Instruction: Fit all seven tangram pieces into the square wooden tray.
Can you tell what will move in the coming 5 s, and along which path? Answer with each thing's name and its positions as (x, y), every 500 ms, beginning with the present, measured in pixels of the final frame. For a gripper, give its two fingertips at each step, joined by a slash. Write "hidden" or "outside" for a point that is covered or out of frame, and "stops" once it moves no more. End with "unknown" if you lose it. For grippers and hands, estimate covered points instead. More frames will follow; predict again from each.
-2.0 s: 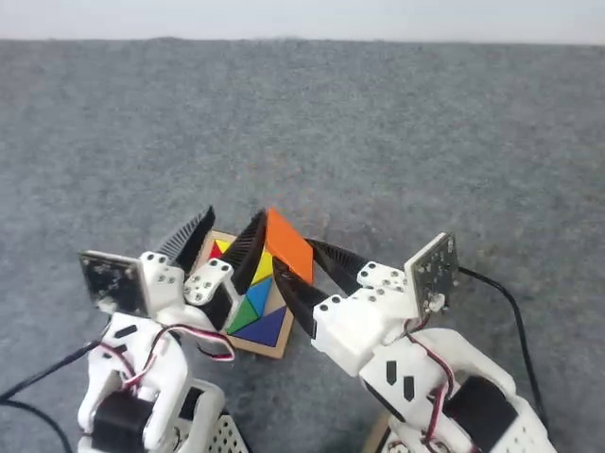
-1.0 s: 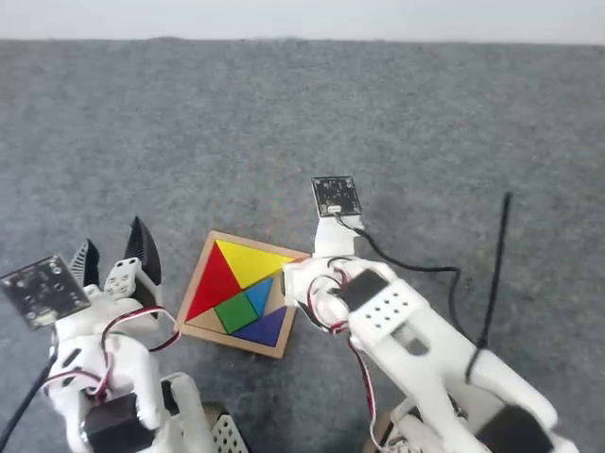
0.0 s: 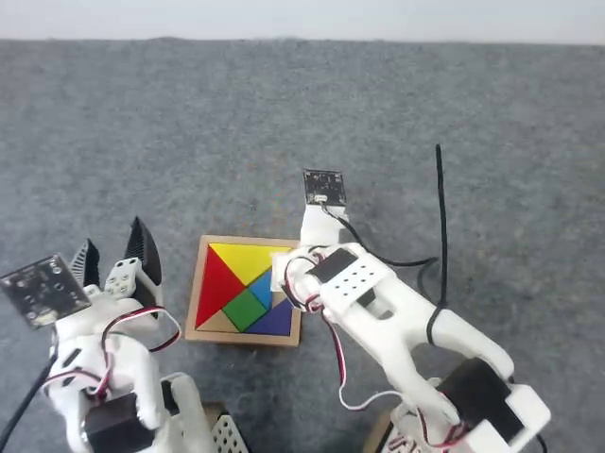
orange parallelogram piece: hidden hidden hidden hidden hidden hidden hidden hidden hidden (326, 268) (274, 280)
left gripper: (88, 239)/(137, 217) (88, 239)/(137, 217) (92, 241)/(141, 220) (97, 243)/(144, 223) (105, 252)/(149, 236) (113, 263)/(154, 251) stops
right gripper: (301, 281)/(319, 275) (290, 296)/(308, 289) (305, 296)/(315, 285) (320, 296)/(322, 282) (322, 297)/(319, 281) (318, 296)/(315, 280) (325, 285)/(326, 268) (326, 283)/(327, 266) (327, 279)/(330, 263) (313, 268)/(326, 256) (265, 276)/(282, 268)

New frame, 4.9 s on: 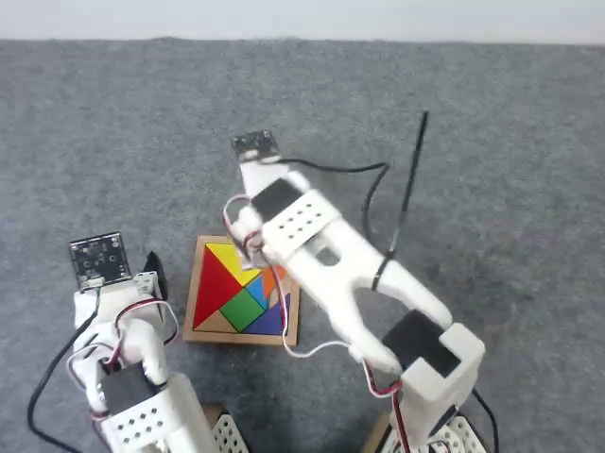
orange parallelogram piece: (274, 277) (272, 288) (273, 292) (278, 291) (288, 290) (299, 289) (302, 287) (303, 284) stops
square wooden tangram tray: (244, 291) (244, 291) (244, 291) (249, 291) (258, 290) (267, 290) stops
left gripper: (112, 263)/(152, 251) (112, 263)/(152, 251) (112, 263)/(152, 251) (112, 263)/(152, 251) (112, 263)/(152, 251) (112, 263)/(152, 251) (112, 263)/(152, 251) (112, 263)/(152, 251) (112, 263)/(152, 251) (116, 265)/(141, 258) (131, 266)/(139, 264)
right gripper: (265, 275)/(282, 266) (264, 281)/(283, 277) (265, 282)/(285, 280) (267, 282)/(288, 280) (275, 284)/(296, 279) (282, 285)/(305, 278) (290, 288)/(305, 283) (302, 277)/(311, 274) (292, 297)/(300, 293) (289, 297)/(297, 293) (289, 273)/(296, 270)

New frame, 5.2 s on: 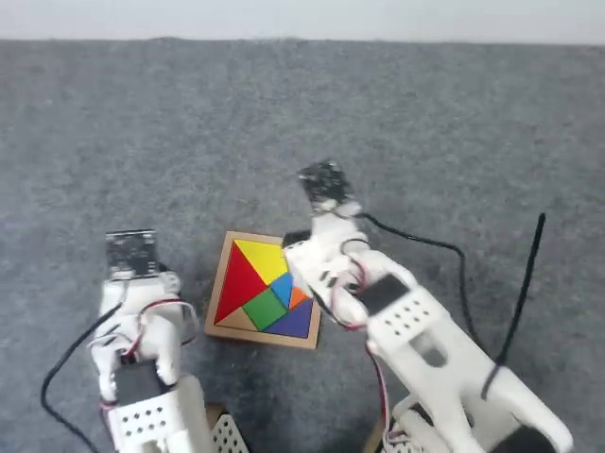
left gripper: (150, 263)/(158, 262) (170, 278)/(178, 278) (171, 286)/(179, 286) stops
right gripper: (286, 237)/(293, 233) (307, 232)/(313, 230) (325, 253)/(332, 250) (335, 262)/(342, 258) (345, 270)/(352, 266) (356, 216)/(362, 214) (393, 183)/(399, 182) (424, 165)/(429, 164) (456, 163)/(471, 161) (493, 205)/(525, 200) (513, 365)/(561, 359)

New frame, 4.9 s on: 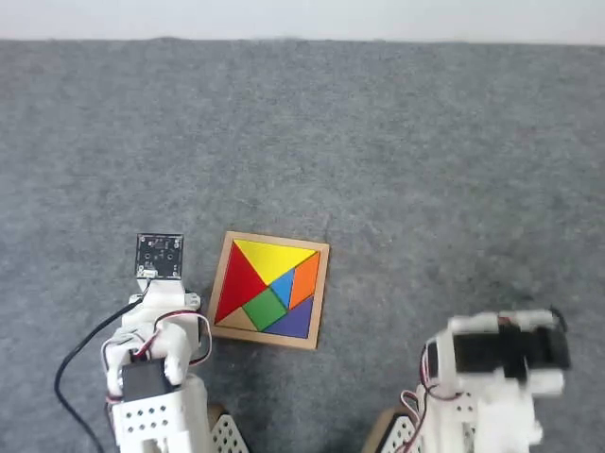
right gripper: (515, 344)/(560, 337) (506, 448)/(567, 445) (465, 343)/(499, 342) (424, 238)/(431, 238) (419, 307)/(427, 306) stops

